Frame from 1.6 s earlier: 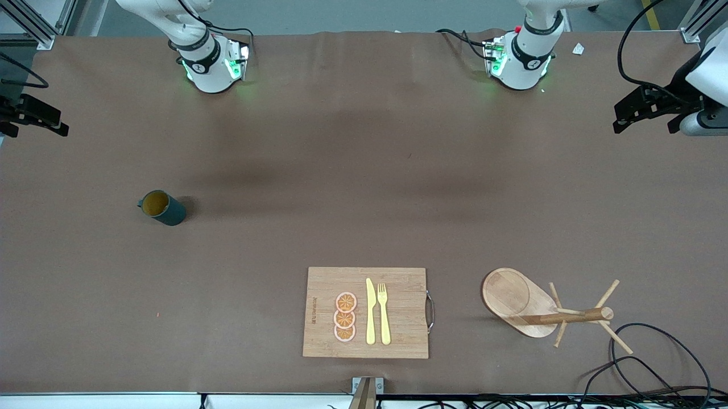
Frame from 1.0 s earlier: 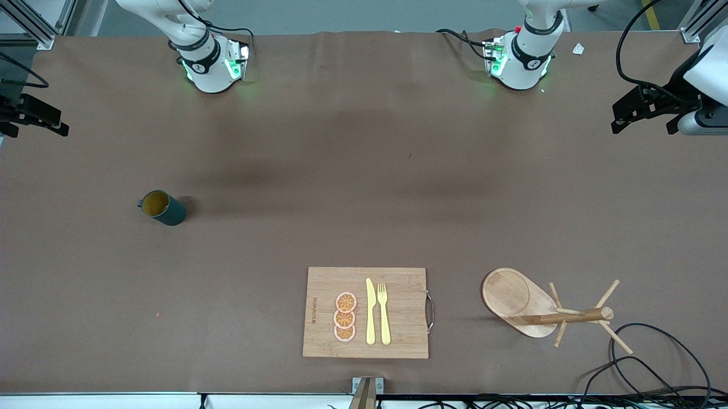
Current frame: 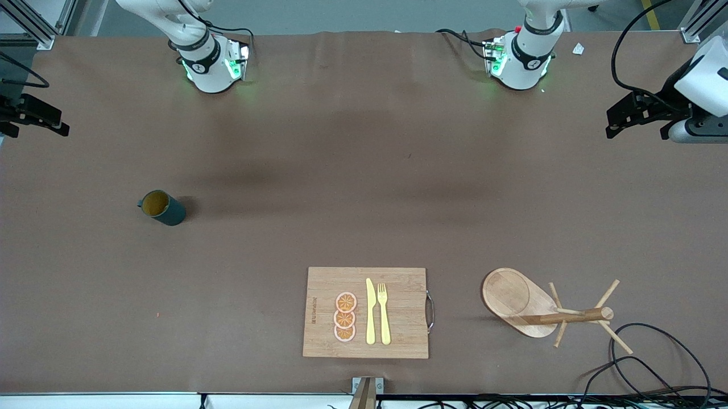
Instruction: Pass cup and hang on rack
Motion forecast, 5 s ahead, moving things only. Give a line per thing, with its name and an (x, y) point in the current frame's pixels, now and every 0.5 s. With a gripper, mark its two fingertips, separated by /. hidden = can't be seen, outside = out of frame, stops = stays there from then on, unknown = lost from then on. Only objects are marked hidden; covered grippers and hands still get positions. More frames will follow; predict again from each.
robot's left gripper: (609, 135)/(659, 136) (608, 148)/(657, 149) stops
robot's right gripper: (19, 133)/(66, 132) (20, 131)/(67, 131) (20, 131)/(67, 131) (20, 131)/(67, 131) (20, 131)/(67, 131) (20, 131)/(66, 131) (51, 161)/(93, 162) (81, 203)/(117, 190) (113, 219)/(141, 203) (133, 215)/(157, 199) (150, 208)/(156, 204)

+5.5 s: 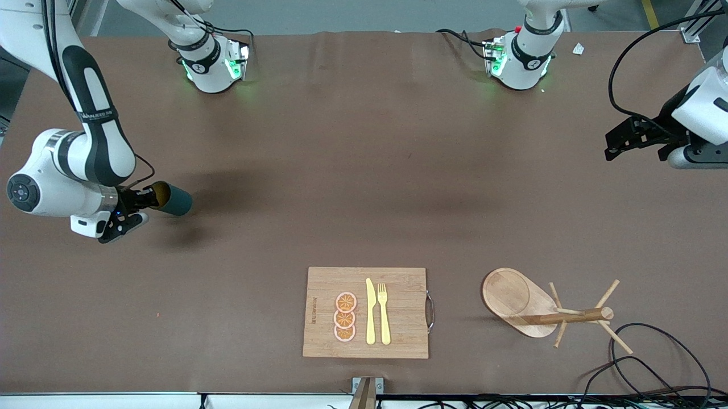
dark teal cup: (169, 199) (225, 191) (298, 182) (342, 181) (366, 187) stops
robot's left gripper: (608, 157)/(657, 157) (609, 158)/(658, 158) (609, 158)/(658, 158) (610, 159)/(658, 158) (610, 158)/(658, 158) (610, 158)/(659, 158) (610, 157)/(659, 157) (609, 157)/(658, 157) (536, 162)/(581, 158) (452, 174)/(493, 165) (386, 174)/(422, 162)
robot's right gripper: (154, 203)/(155, 203) (207, 191)/(209, 191) (284, 177)/(285, 177) (330, 175)/(332, 176) (356, 180)/(358, 181) (357, 185)/(359, 186) (350, 186)/(369, 190) (263, 194)/(299, 192) (116, 203)/(156, 199) (51, 185)/(94, 181) (27, 187)/(74, 183)

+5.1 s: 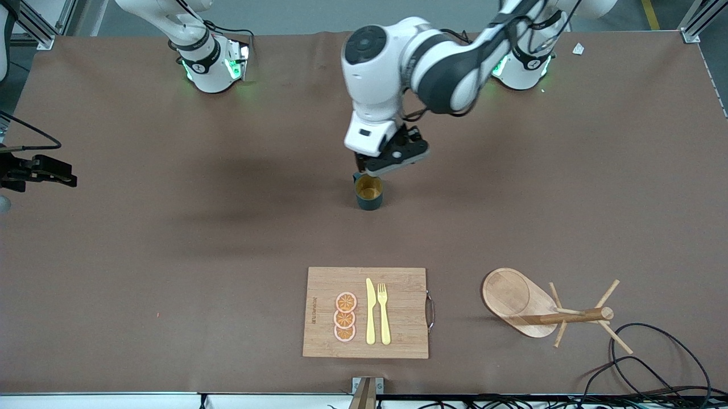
dark teal cup: (369, 191) (369, 191) (369, 191) (369, 191) (369, 191) (369, 191) (369, 191) (370, 192) (369, 195) (388, 199) (433, 222)
robot's left gripper: (375, 173)/(409, 161) (342, 169)/(372, 155) (339, 165)/(365, 150) (348, 173)/(371, 157) (346, 181)/(369, 165) (346, 187)/(367, 173) (352, 189)/(367, 178) (358, 187)/(363, 183) (356, 190)/(361, 187) (367, 193)/(372, 188) (407, 212)/(412, 205)
robot's right gripper: (25, 187)/(73, 183) (32, 179)/(79, 176) (30, 169)/(76, 171) (22, 148)/(69, 150) (12, 139)/(59, 142) (12, 139)/(59, 142) (10, 142)/(58, 145) (10, 138)/(58, 140) (13, 131)/(62, 133) stops

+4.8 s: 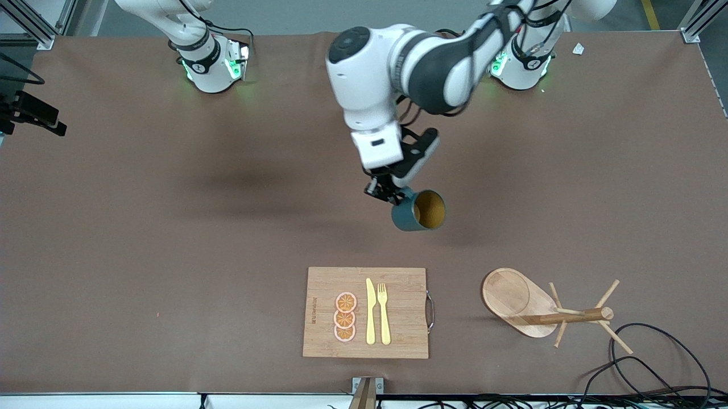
dark teal cup: (419, 210) (462, 246) (495, 269) (512, 290) (527, 306) (538, 311) (549, 315) (554, 314) stops
robot's left gripper: (394, 202)/(399, 196) (440, 234)/(444, 226) (479, 257)/(482, 249) (502, 278)/(503, 270) (521, 298)/(520, 289) (536, 308)/(534, 299) (548, 312)/(544, 303) (551, 310)/(548, 300) (561, 305)/(558, 296) stops

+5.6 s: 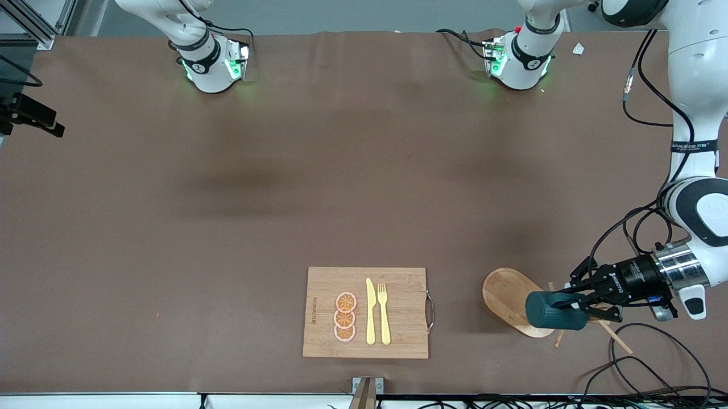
robot's left gripper: (559, 306)/(556, 297) (560, 307)/(556, 297) (572, 321)/(557, 283) (582, 319)/(566, 279) (573, 300)/(565, 261) (557, 264)/(568, 232) (580, 208)/(619, 192) (620, 172)/(673, 163) (630, 142)/(679, 137) (616, 129)/(666, 127) (617, 133)/(667, 132)

